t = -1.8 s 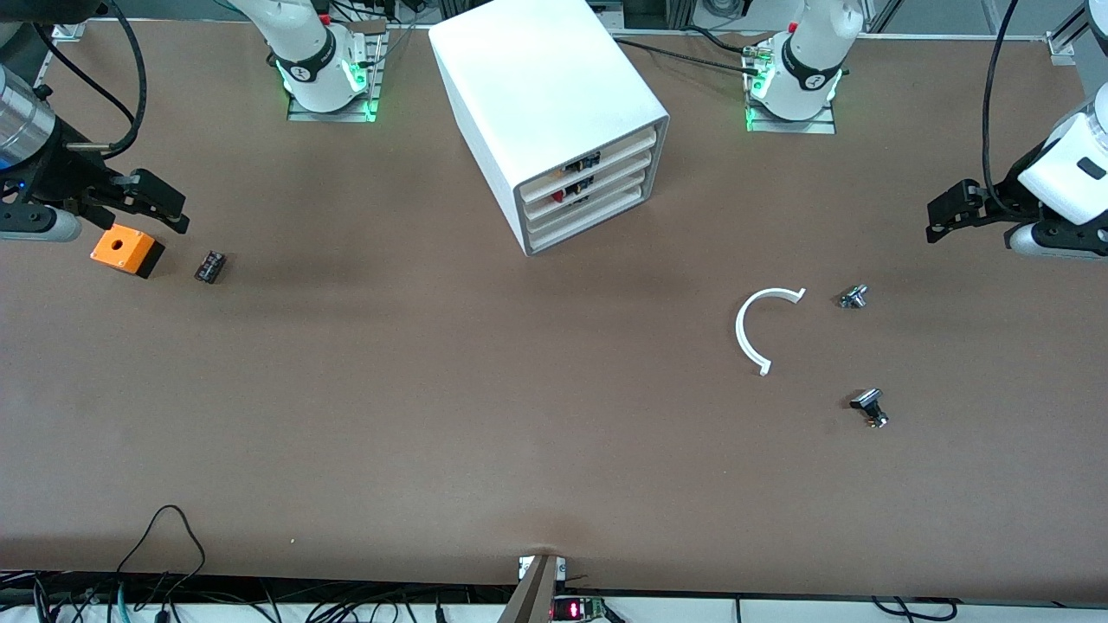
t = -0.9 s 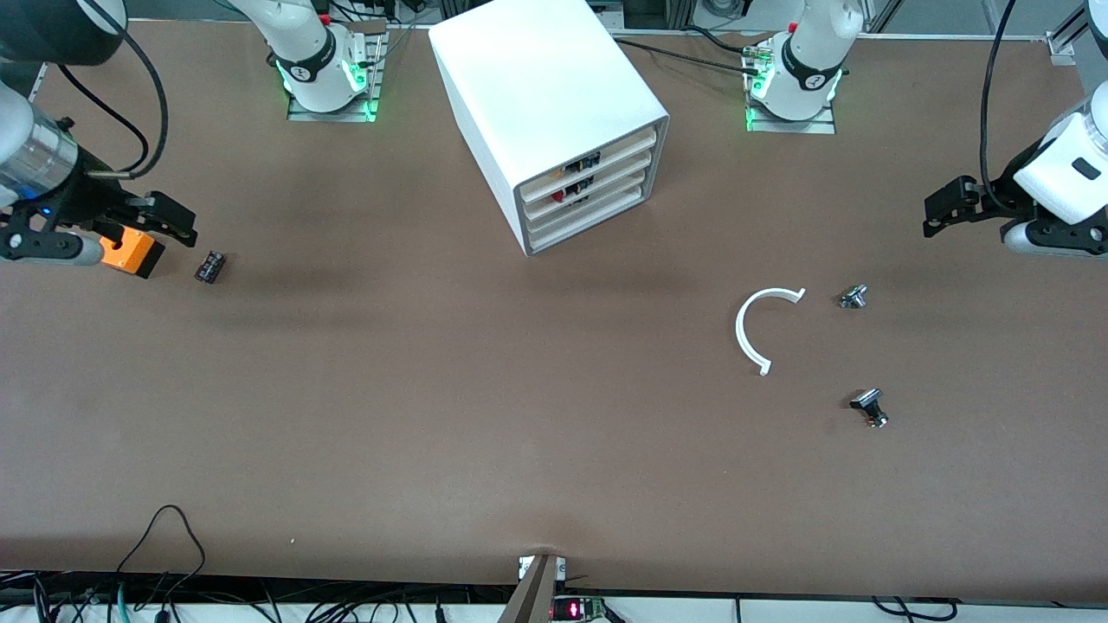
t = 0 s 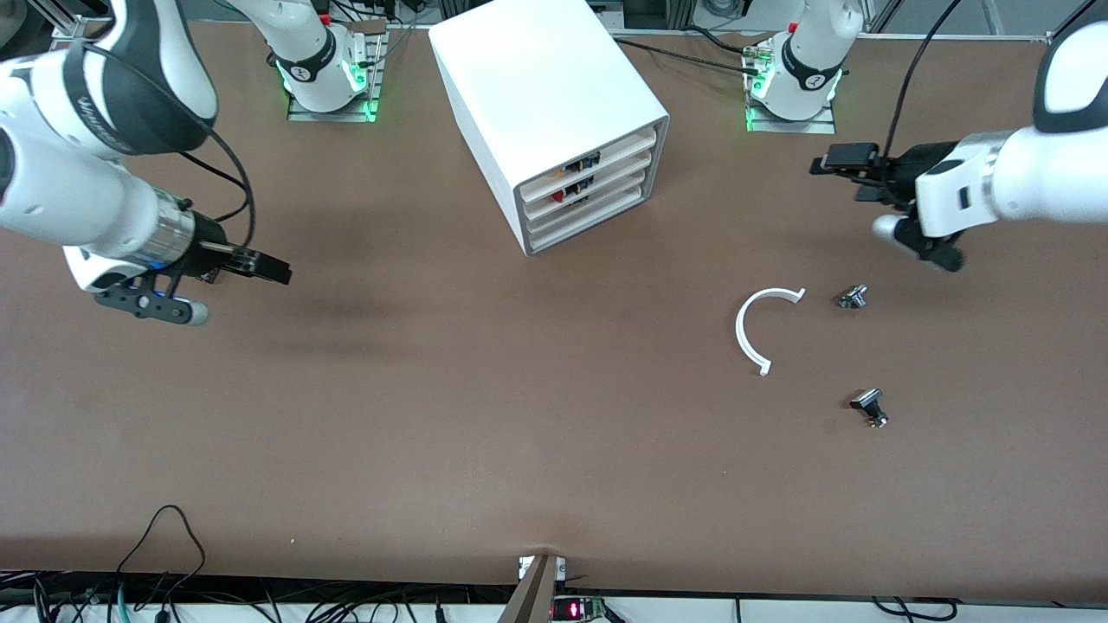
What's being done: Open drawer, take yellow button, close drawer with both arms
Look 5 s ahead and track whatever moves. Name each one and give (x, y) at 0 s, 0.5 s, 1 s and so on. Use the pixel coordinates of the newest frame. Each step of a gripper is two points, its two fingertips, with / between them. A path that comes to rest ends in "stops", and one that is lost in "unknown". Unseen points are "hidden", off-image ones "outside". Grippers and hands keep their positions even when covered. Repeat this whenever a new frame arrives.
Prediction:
white top drawer: (573, 128) (573, 128) (573, 128) (573, 128) (573, 128) (573, 128) (573, 128) (573, 128) (584, 149) (597, 172) (603, 185)
yellow push button: (580, 164) (580, 164) (580, 164) (580, 164) (580, 164) (580, 164) (580, 164) (580, 164) (595, 187) (609, 214) (615, 227)
robot's left gripper: (814, 168)/(855, 193) (722, 187)/(737, 220) (668, 179)/(675, 212) (652, 174)/(655, 202) (638, 163)/(638, 186) (634, 156)/(632, 179) (616, 156)/(615, 175) (604, 150)/(604, 155) (616, 170)/(616, 174) (644, 215)/(643, 218) (661, 223)/(661, 242)
robot's right gripper: (232, 265)/(285, 278) (303, 269)/(353, 291) (339, 264)/(387, 290) (379, 265)/(424, 295) (384, 269)/(429, 299) (386, 268)/(431, 298) (399, 263)/(443, 297) (420, 267)/(462, 303) (450, 266)/(488, 307) (504, 253)/(536, 297) (569, 219)/(596, 265)

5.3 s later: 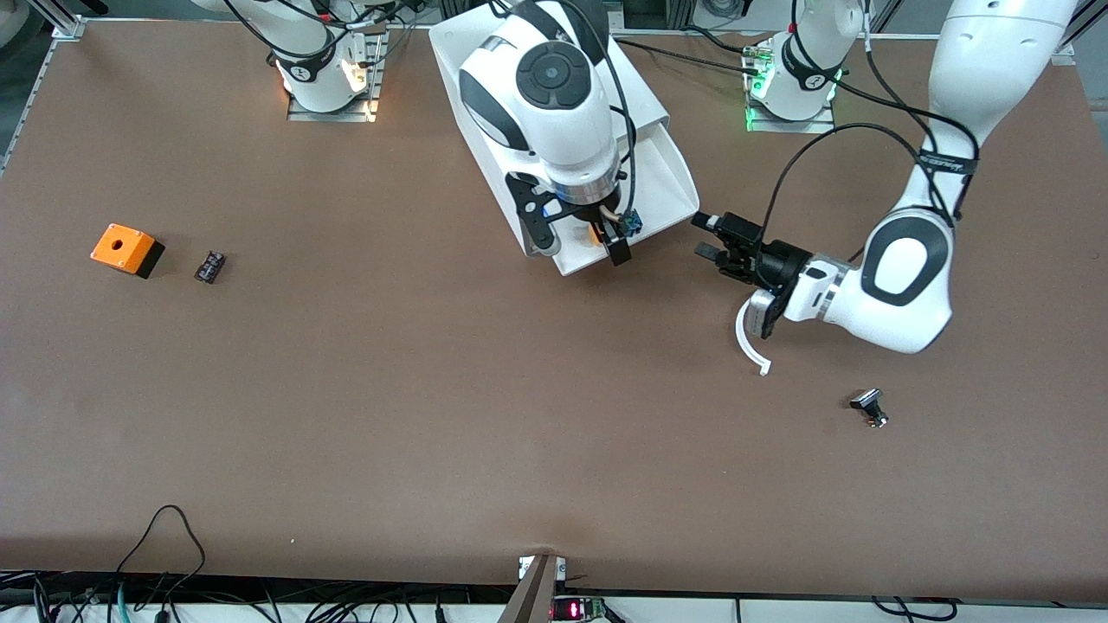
white top drawer: (604, 187) (604, 187) (604, 186) (601, 181) (600, 179) (600, 179) (604, 185) (604, 185) (603, 184) (598, 174) (587, 152)
yellow push button: (616, 228) (616, 228) (614, 228) (611, 226) (609, 224) (609, 220) (599, 222) (515, 265) (383, 343) (296, 373) (268, 369)
robot's left gripper: (692, 219)/(695, 245) (724, 230)/(748, 250) (734, 233)/(775, 243) (743, 236)/(801, 246) (758, 251)/(819, 259) (756, 254)/(818, 261) (749, 265)/(811, 267) (711, 313)/(766, 303) (643, 289)/(691, 270) (616, 240)/(664, 223) (599, 219)/(645, 201)
robot's right gripper: (593, 211)/(617, 257) (606, 214)/(628, 258) (615, 217)/(629, 245) (615, 218)/(625, 238) (613, 211)/(623, 231) (612, 212)/(626, 231) (605, 211)/(622, 227) (511, 268)/(533, 281) (375, 329)/(400, 336) (285, 367)/(310, 368) (258, 362)/(280, 362)

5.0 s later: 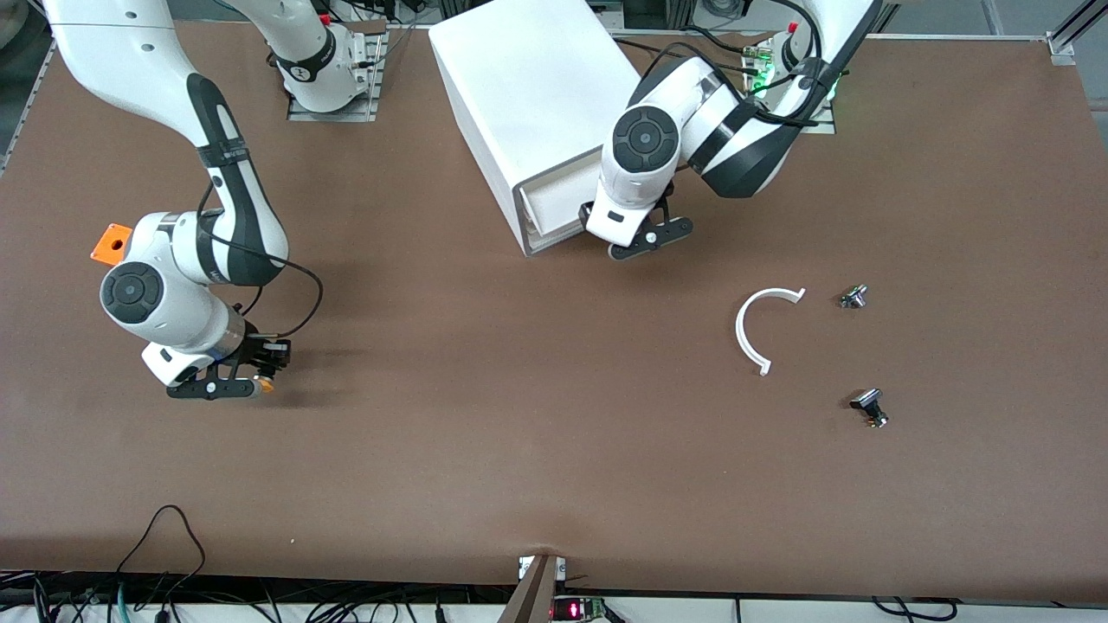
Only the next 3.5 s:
white top drawer: (587, 152) (575, 131) stops
robot's left gripper: (599, 219)/(645, 201) (583, 196)/(630, 179) (580, 191)/(626, 174) (577, 185)/(623, 168) (632, 225)/(684, 207) (729, 259)/(790, 252) (874, 250)/(946, 258) (912, 228)/(983, 234)
robot's right gripper: (258, 362)/(280, 362) (246, 358)/(267, 359) (233, 363)/(278, 366) (204, 370)/(257, 369) (181, 323)/(239, 324) (146, 249)/(211, 250) (115, 207)/(183, 210) (110, 195)/(178, 199)

